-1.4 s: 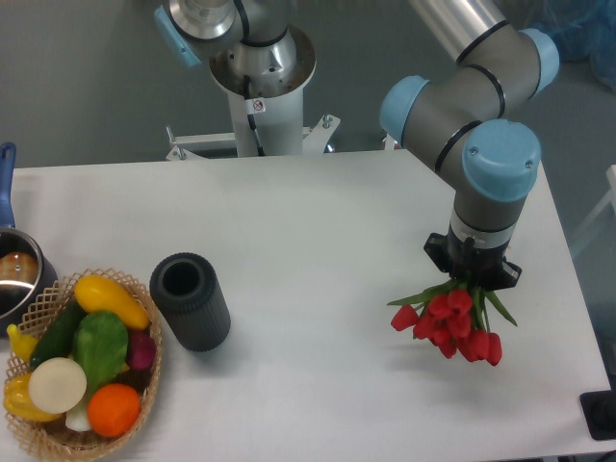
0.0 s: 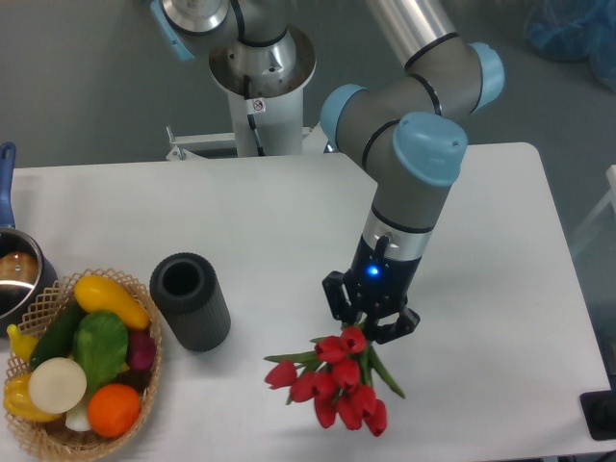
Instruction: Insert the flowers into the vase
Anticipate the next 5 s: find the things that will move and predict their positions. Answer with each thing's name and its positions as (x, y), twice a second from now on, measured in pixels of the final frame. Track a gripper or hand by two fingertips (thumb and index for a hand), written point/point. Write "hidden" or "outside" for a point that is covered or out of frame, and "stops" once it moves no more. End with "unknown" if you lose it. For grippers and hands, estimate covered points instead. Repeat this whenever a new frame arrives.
red tulip bouquet: (338, 378) (297, 367) (272, 324) (239, 268) (200, 227) (166, 202) (149, 205) (147, 228) (151, 238) (156, 249) (154, 257)
gripper: (351, 350)/(351, 350) (315, 359)/(315, 359) (289, 324)/(286, 322) (261, 284)/(259, 281) (214, 217)/(210, 212) (170, 203)/(166, 198) (168, 221)/(163, 215) (165, 243)/(160, 236) (167, 249)/(162, 241) (172, 260)/(167, 252) (175, 266)/(169, 256)

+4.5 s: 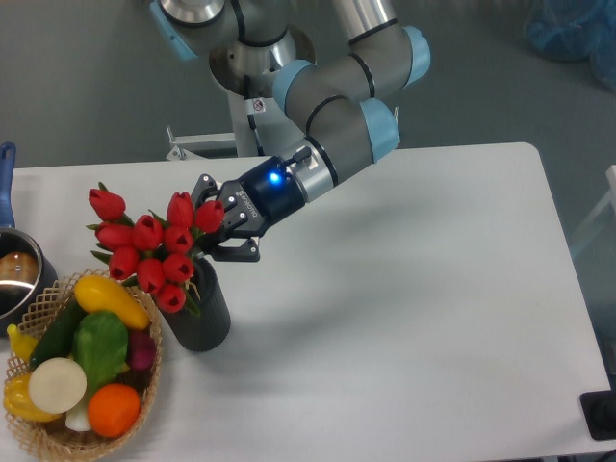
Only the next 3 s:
red tulip bouquet: (156, 249) (154, 257) (151, 264) (150, 269) (150, 269) (150, 269) (175, 285)
dark ribbed cylindrical vase: (191, 302) (191, 302) (191, 302) (191, 302) (191, 302) (191, 301) (214, 313)
human hand: outside outside outside outside outside (158, 358)/(216, 328) (185, 338)/(246, 309)
gripper: (172, 260)/(167, 252) (175, 266)/(169, 256) (182, 275)/(167, 251) (194, 280)/(173, 247) (268, 268)/(226, 226) (382, 239)/(326, 213) (486, 255)/(427, 238)

